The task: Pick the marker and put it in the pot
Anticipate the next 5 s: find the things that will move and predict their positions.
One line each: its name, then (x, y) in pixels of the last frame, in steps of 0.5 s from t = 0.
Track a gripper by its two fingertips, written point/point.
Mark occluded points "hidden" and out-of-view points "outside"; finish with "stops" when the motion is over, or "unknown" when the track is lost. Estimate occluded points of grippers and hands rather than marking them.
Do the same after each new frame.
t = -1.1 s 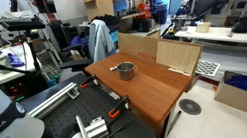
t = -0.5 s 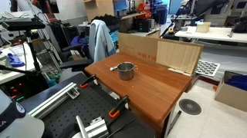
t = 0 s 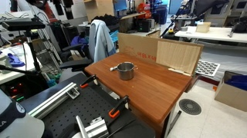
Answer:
black and white marker: (118, 67) (118, 67) (118, 67) (118, 67) (118, 67) (118, 67) (118, 67) (118, 66) (118, 64) (118, 58) (120, 49)
gripper: (70, 19)/(62, 15) (88, 32)/(80, 26) (104, 43)/(99, 37) (114, 50)/(111, 44) (120, 59)/(117, 54) (122, 64)/(120, 59) (123, 66)/(121, 63) (124, 66)/(122, 64) (124, 66)/(123, 65) (124, 59)/(123, 58) (125, 47)/(124, 46)

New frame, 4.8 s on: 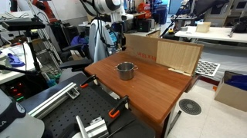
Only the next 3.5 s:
black and white marker: (117, 51) (124, 47) (131, 52) (131, 58) (130, 65) (128, 67) stops
gripper: (124, 50)/(123, 50) (131, 46)/(130, 44) (139, 48)/(139, 46) (138, 56)/(137, 54) (135, 63)/(135, 62) (136, 65)/(133, 61) (123, 67)/(120, 61) (111, 44)/(110, 38)

